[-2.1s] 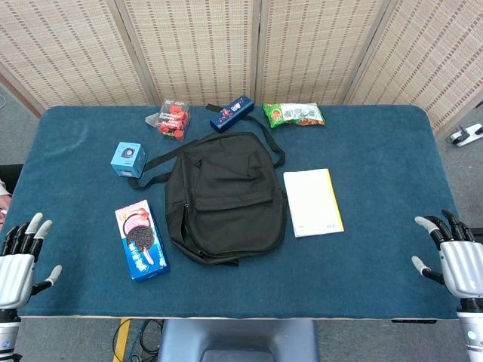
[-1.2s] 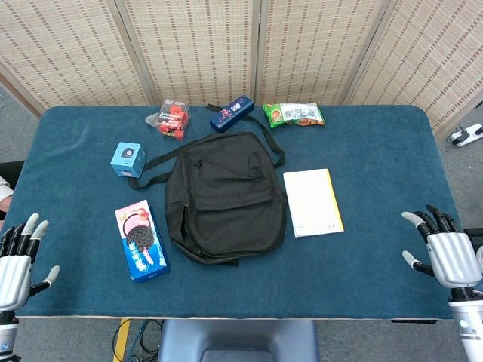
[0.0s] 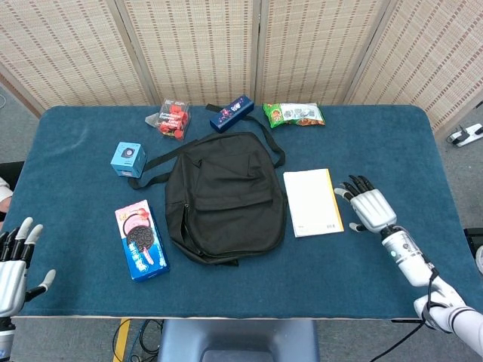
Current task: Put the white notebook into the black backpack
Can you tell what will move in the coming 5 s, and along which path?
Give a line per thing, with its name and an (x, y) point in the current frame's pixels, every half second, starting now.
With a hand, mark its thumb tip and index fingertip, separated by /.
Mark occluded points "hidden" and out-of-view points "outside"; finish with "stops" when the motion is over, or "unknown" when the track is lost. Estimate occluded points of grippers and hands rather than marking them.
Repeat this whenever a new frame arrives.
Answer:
white notebook: (313, 202) (313, 202) (312, 200) (312, 198) (312, 197) (310, 194) (304, 182) (301, 179) (298, 176) (298, 173) (315, 175)
left hand: (54, 271)/(41, 226) (54, 271)/(42, 225) (55, 272)/(42, 226) (55, 273)/(43, 227) (54, 273)/(42, 228) (52, 274)/(39, 229) (51, 275)/(38, 230) (53, 273)/(40, 228) (54, 272)/(40, 227) (55, 264)/(45, 218) (88, 246)/(91, 200)
right hand: (351, 225)/(335, 190) (345, 228)/(329, 195) (336, 231)/(317, 198) (329, 233)/(309, 201) (327, 233)/(307, 203) (321, 229)/(304, 204) (311, 215)/(297, 199) (303, 207)/(291, 190) (297, 204)/(291, 192) (306, 201)/(300, 191) (337, 182)/(336, 167)

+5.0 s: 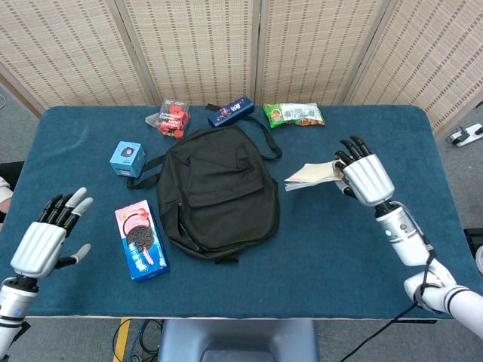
white notebook: (315, 175) (343, 162) (355, 164) (352, 165) (352, 168) (355, 170) (350, 169) (312, 188) (253, 221) (232, 223) (234, 228)
left hand: (88, 246)/(91, 200) (151, 241)/(171, 204) (192, 243)/(220, 213) (194, 241)/(220, 213) (199, 238)/(223, 211) (209, 228)/(219, 215) (208, 212)/(211, 205) (200, 188)/(200, 180) (188, 162)/(186, 152) (184, 156)/(181, 147) (183, 157)/(181, 149)
right hand: (337, 182)/(336, 167) (370, 172)/(371, 155) (381, 174)/(385, 157) (377, 175)/(380, 159) (377, 180)/(380, 164) (380, 181)/(383, 165) (376, 182)/(378, 167) (339, 201)/(339, 185) (282, 229)/(277, 213) (257, 228)/(251, 213) (258, 237)/(251, 223)

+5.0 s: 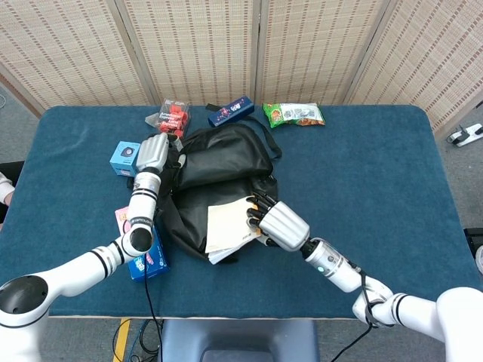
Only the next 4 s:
white notebook: (234, 228) (228, 218) (219, 206) (216, 201) (220, 201) (223, 202) hidden hidden hidden
left hand: (183, 157)/(181, 149) (182, 157)/(180, 150) (182, 158)/(179, 150) (179, 158)/(176, 151) (179, 168)/(176, 158) (170, 184)/(170, 163) (143, 198)/(145, 163) (89, 211)/(85, 176) (54, 238)/(45, 203)
right hand: (258, 237)/(251, 223) (254, 229)/(245, 216) (241, 217)/(233, 205) (239, 212)/(228, 197) (246, 210)/(230, 187) (283, 210)/(265, 180) (343, 213)/(326, 169) (378, 228)/(373, 198) (399, 245)/(397, 217)

